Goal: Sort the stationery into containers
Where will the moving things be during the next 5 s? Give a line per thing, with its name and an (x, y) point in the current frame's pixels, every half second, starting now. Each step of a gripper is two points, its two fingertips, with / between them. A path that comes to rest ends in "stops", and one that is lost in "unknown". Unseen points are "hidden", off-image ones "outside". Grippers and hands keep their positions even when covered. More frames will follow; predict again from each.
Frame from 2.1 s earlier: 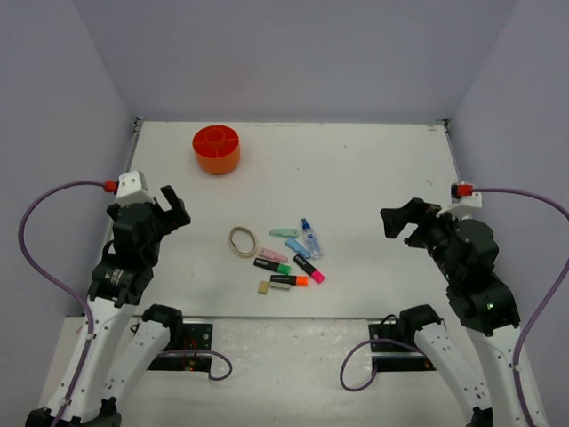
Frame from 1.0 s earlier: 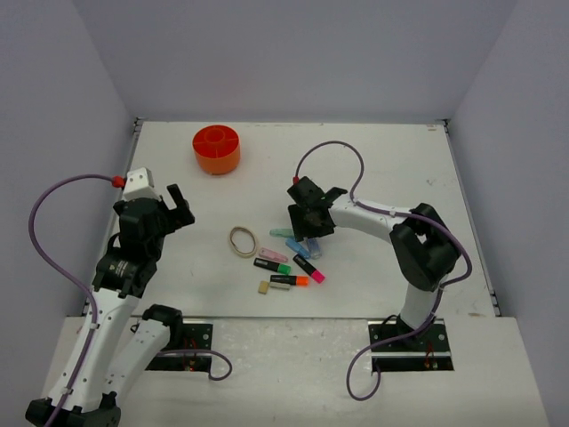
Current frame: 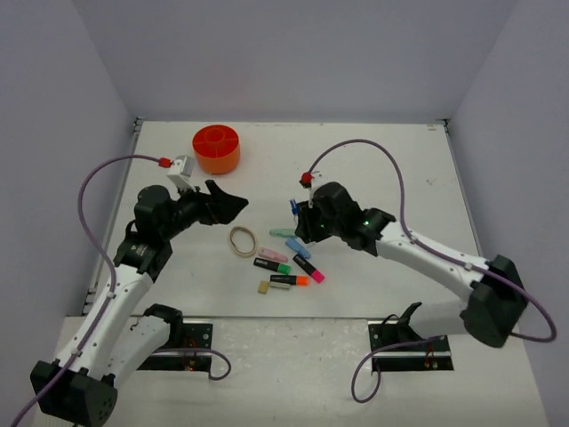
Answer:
clear spray bottle with blue cap: (298, 219) (295, 231) (296, 231) (291, 224) (249, 171) (204, 144) (200, 144) (201, 147) stops
robot's left gripper: (225, 199)/(247, 201) (289, 220)/(294, 226) (293, 217)/(297, 223) (295, 215)/(297, 218) (238, 151)/(244, 149) (188, 127)/(193, 124) (182, 123)/(187, 120) (180, 140)/(196, 131) (162, 149)/(189, 130) (139, 179)/(169, 160) (142, 202)/(176, 189)
robot's right gripper: (298, 232)/(307, 228) (291, 242)/(296, 235) (292, 245)/(296, 237) (290, 247)/(297, 236) (305, 233)/(331, 220) (312, 239)/(338, 227) (309, 243)/(334, 231) (306, 247)/(331, 233) (292, 249)/(317, 238) (248, 233)/(261, 227) (253, 246)/(260, 243)

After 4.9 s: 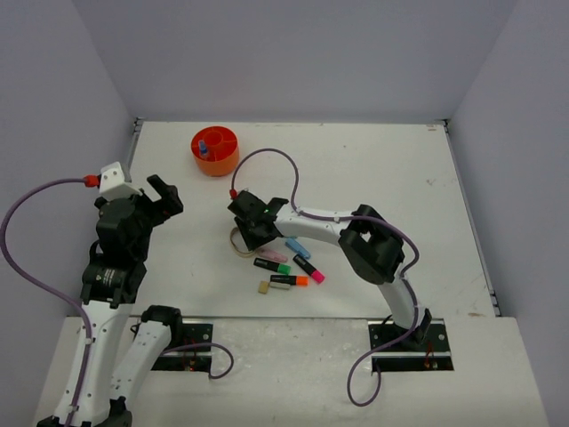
beige tape roll: (243, 241) (240, 242) (233, 213) (231, 213) (215, 178) (203, 149) (195, 126) (198, 132) (200, 140) stops
robot's left gripper: (140, 200)/(174, 187) (159, 206)/(191, 196) (219, 212)/(235, 211) (228, 207)/(238, 208) (219, 190)/(222, 189) (178, 107)/(183, 107) (190, 110)/(194, 110) (196, 123)/(200, 123) (184, 120)/(199, 121) (125, 136)/(147, 115) (166, 201)/(193, 190)
robot's right gripper: (252, 246)/(260, 242) (255, 244)/(256, 244) (247, 213)/(248, 212) (247, 219)/(248, 218) (242, 222)/(271, 212) (298, 216)/(327, 209) (306, 236)/(334, 226) (303, 239)/(331, 229) (303, 240)/(331, 230) (298, 251)/(321, 241) (287, 265)/(298, 255)

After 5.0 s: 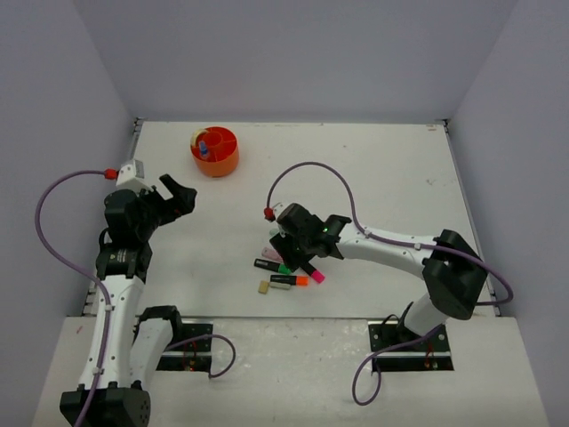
long grey-white eraser: (279, 286) (279, 286) (279, 286) hidden (276, 267) (275, 270) (284, 257) (288, 229) hidden hidden hidden
robot's left gripper: (166, 201)/(193, 191) (174, 212)/(203, 205) (177, 212)/(205, 206) (179, 212)/(207, 207) (239, 213)/(249, 229) (279, 235)/(280, 248) (285, 242)/(285, 246) (285, 215)/(286, 216) (238, 112)/(240, 111) (223, 107)/(224, 106) (219, 117)/(221, 117)
robot's right gripper: (287, 265)/(298, 255) (274, 285)/(280, 277) (275, 289)/(278, 285) (277, 285)/(277, 285) (272, 266)/(272, 265) (277, 260)/(277, 260) (283, 254)/(283, 254) (286, 257)/(295, 232) (318, 237)/(343, 225) (325, 248)/(350, 238) (324, 251)/(349, 241)

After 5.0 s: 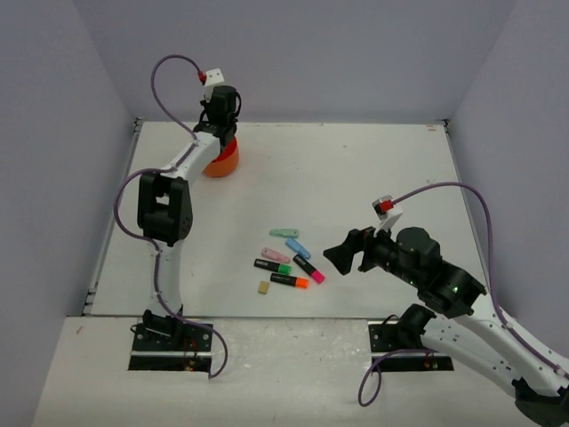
small tan eraser: (263, 287) (263, 287) (263, 287) (263, 287) (263, 287) hidden hidden (286, 233) (287, 232) (290, 231) hidden
robot's left gripper: (217, 114)/(219, 113) (218, 129)/(226, 126) (193, 98)/(227, 86) (162, 171)/(196, 161) (166, 200)/(201, 195) (168, 204)/(202, 199) (215, 206)/(242, 210) (275, 229)/(281, 235) (282, 229)/(284, 230) (283, 220)/(284, 220) (236, 117)/(239, 117)
robot's right gripper: (325, 251)/(349, 241) (324, 252)/(349, 241) (290, 256)/(318, 248) (252, 275)/(278, 271) (256, 282)/(271, 280) (260, 286)/(266, 285) (274, 269)/(279, 266) (280, 237)/(286, 233) (283, 236)/(288, 231) (273, 243)/(302, 222) (304, 240)/(334, 227)

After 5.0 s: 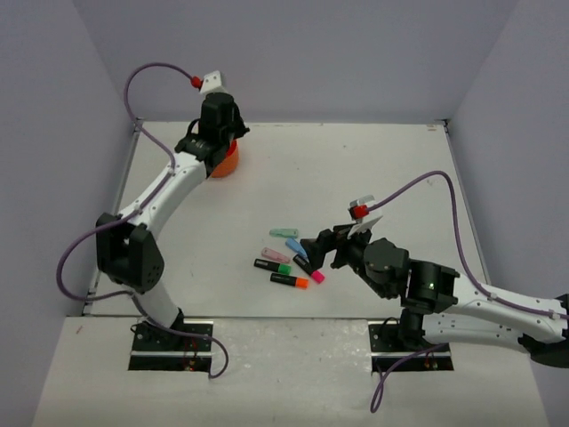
black highlighter with pink cap: (309, 269) (309, 269) (309, 269) (309, 269) (309, 269) (309, 269) (308, 268) (303, 268) (294, 246) (293, 242) (285, 200)
robot's left gripper: (238, 121)/(241, 120) (229, 118)/(231, 118) (223, 123)/(225, 122) (220, 128)/(227, 126) (212, 117)/(236, 110) (183, 165)/(215, 157) (182, 192)/(215, 188) (216, 202)/(244, 204) (278, 226)/(286, 230) (290, 229)/(291, 230) (277, 179)/(278, 180)
robot's right gripper: (302, 239)/(333, 226) (309, 249)/(338, 239) (304, 252)/(334, 242) (302, 254)/(331, 243) (301, 245)/(332, 237) (307, 261)/(327, 252) (306, 274)/(317, 268) (303, 274)/(309, 270) (292, 252)/(298, 247) (291, 250)/(297, 245) (294, 249)/(320, 232)

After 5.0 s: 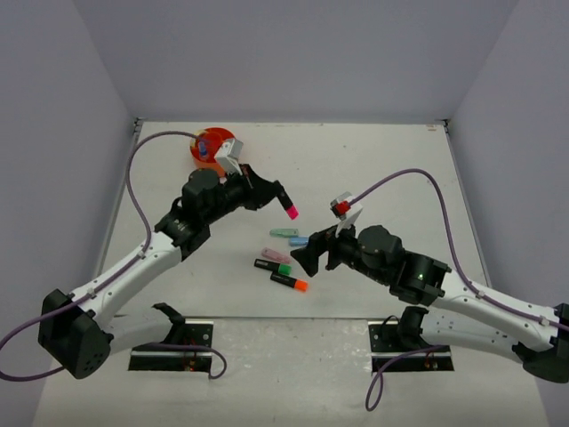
black highlighter with pink cap: (285, 200) (217, 114) (207, 118) (212, 135) (215, 140) stops
black highlighter with orange cap: (289, 281) (289, 281) (289, 281) (289, 281) (289, 281) (288, 283) (281, 283) (283, 235) (289, 229) (296, 228) (299, 219)
robot's left gripper: (280, 187)/(281, 187) (218, 107)/(219, 107) (204, 109)/(206, 110) (201, 126)/(214, 126) (168, 89)/(200, 83) (159, 137)/(191, 132) (169, 158)/(200, 156) (263, 204)/(276, 211) (281, 204)/(289, 212) (298, 213)/(301, 217) (300, 200)/(301, 200)
robot's right gripper: (292, 251)/(317, 233) (313, 252)/(339, 238) (322, 258)/(348, 244) (319, 261)/(347, 246) (299, 285)/(316, 269) (288, 286)/(298, 276) (279, 296)/(283, 290) (278, 233)/(285, 227) (286, 232)/(293, 227) (292, 228)/(299, 224) (290, 230)/(307, 219)

